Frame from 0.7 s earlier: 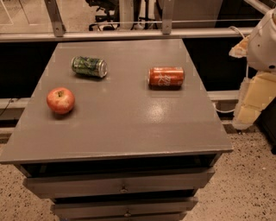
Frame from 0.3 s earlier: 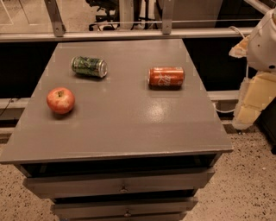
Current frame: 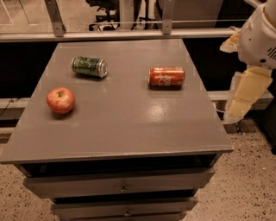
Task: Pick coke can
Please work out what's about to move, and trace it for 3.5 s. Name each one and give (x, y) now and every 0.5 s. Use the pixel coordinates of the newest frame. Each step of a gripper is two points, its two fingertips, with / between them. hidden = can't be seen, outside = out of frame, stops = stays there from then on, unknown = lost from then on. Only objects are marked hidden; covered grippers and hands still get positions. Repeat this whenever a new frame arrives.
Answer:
robot gripper: (230, 121)/(222, 48) (194, 106)/(186, 43) (169, 97)/(166, 43) (155, 92)/(158, 45) (152, 91)/(159, 51) (152, 91)/(159, 56) (154, 88)/(161, 63) (157, 85)/(163, 68)

